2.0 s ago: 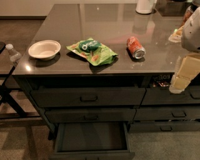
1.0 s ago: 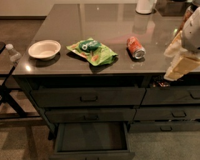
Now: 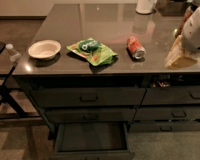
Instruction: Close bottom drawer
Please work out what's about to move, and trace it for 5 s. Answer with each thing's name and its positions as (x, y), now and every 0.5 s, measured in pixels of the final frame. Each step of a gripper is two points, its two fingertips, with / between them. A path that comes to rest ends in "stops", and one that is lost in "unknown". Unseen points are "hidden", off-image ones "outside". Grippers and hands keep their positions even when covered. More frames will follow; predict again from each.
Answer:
robot gripper with yellow fingers: (168, 67)/(167, 63) (163, 90)/(162, 87) (157, 119)/(156, 116) (157, 124)/(156, 121) (153, 142)/(152, 139) (150, 159)/(149, 157) (150, 159)/(149, 158) (148, 159)/(147, 159) outside outside outside

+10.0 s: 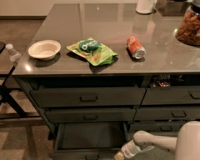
dark gray drawer with black handle: (92, 139) (92, 139) (92, 138) (92, 137) (92, 136) (92, 134) (92, 129) (92, 127) (92, 126) (92, 125) (92, 122)
robot gripper with yellow fingers: (116, 159)/(115, 156) (116, 159)/(115, 159) (116, 159)/(115, 158) (116, 158)/(114, 156) (115, 157)/(114, 154) (114, 154)/(113, 152) (113, 151)/(112, 148) (113, 150)/(112, 147) (113, 147)/(112, 145) (113, 145)/(112, 142) (113, 142)/(112, 139)

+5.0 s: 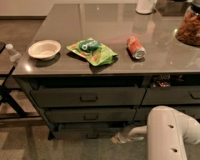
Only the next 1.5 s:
robot gripper with yellow fingers: (113, 142)/(112, 139) (113, 139)/(112, 136) (114, 135)/(113, 132) (115, 136)/(114, 134)

